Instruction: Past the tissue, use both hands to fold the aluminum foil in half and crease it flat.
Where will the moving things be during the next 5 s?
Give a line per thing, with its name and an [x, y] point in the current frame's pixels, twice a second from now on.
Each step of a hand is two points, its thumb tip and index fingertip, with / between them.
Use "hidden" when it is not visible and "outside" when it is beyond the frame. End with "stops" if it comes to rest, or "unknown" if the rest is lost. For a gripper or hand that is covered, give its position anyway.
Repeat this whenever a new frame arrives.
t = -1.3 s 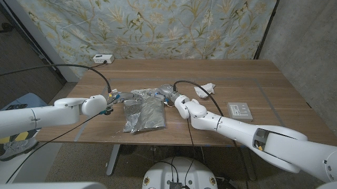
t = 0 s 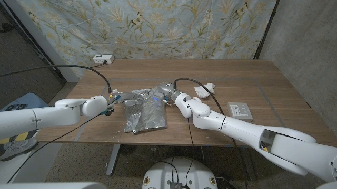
right hand: [153, 94]/[148, 92] [155, 95]/[151, 93] [158, 97]/[154, 94] [158, 99]/[157, 96] [157, 101]/[160, 98] [156, 102]/[159, 99] [154, 103]/[157, 99] [155, 105]/[158, 100] [156, 106]/[159, 101] [156, 106]/[159, 102] [156, 103]/[160, 98]

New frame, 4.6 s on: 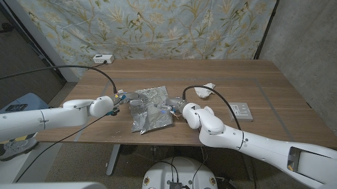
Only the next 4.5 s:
right hand: [156, 106]/[160, 102] [155, 102]/[161, 98] [154, 103]/[160, 100] [154, 107]/[160, 104] [153, 112]/[159, 107] [153, 116]/[158, 111] [155, 120]/[159, 115] [156, 121]/[158, 116] stops

